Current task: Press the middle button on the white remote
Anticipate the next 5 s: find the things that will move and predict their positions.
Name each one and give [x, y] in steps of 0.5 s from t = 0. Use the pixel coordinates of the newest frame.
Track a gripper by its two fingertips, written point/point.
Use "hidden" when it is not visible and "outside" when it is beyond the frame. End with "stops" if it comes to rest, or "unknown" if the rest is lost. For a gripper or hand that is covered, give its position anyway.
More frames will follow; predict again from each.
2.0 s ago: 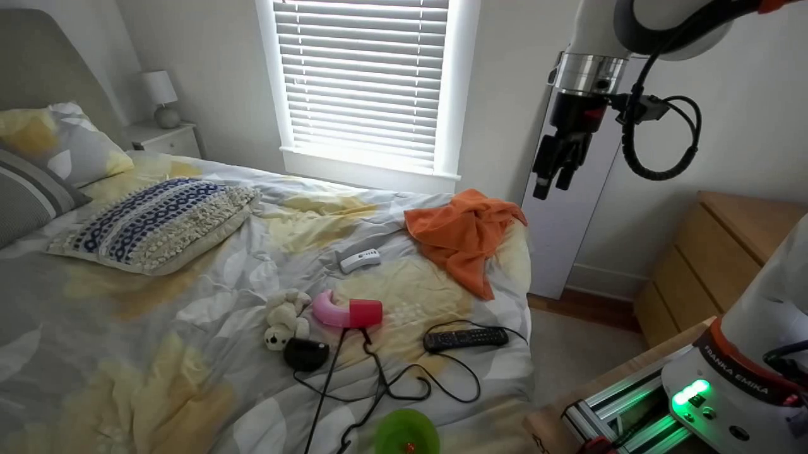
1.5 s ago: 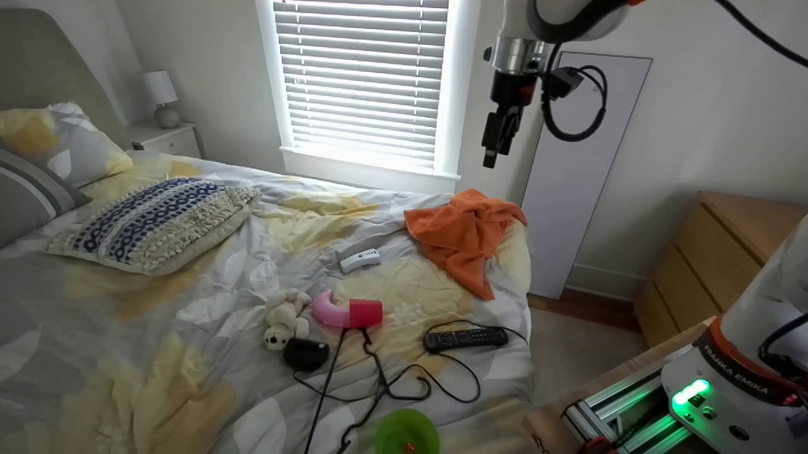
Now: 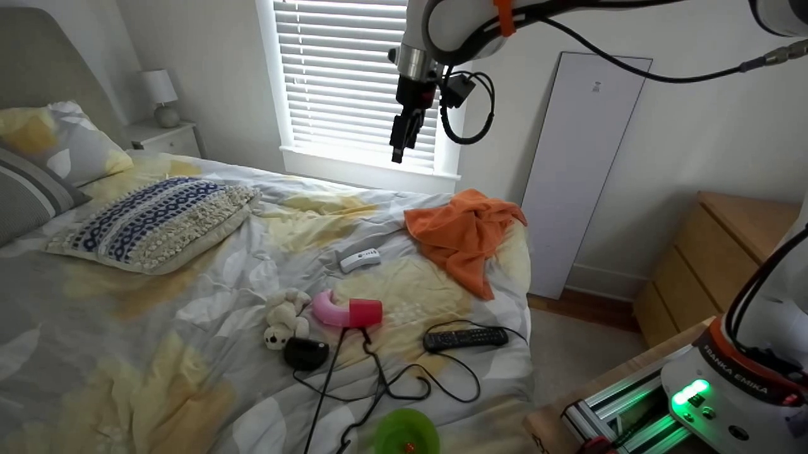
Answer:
gripper: [409, 148]/[398, 162] [392, 152]/[382, 167] [375, 180]/[365, 194] [366, 207]/[362, 211] [359, 229]/[359, 229] [361, 259]/[361, 260] [367, 249]/[367, 249] [366, 248]/[366, 248] [367, 247]/[367, 247] [359, 245]/[359, 246] [357, 251]/[357, 251]

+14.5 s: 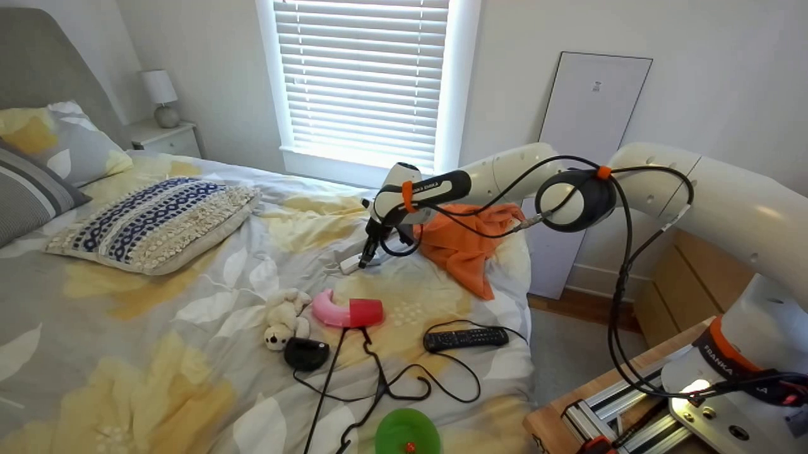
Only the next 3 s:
gripper: [362, 266]/[362, 267] [366, 260]/[359, 268] [382, 255]/[364, 264] [405, 258]/[383, 267] [421, 250]/[397, 261] [433, 234]/[405, 249] [438, 233]/[410, 248]

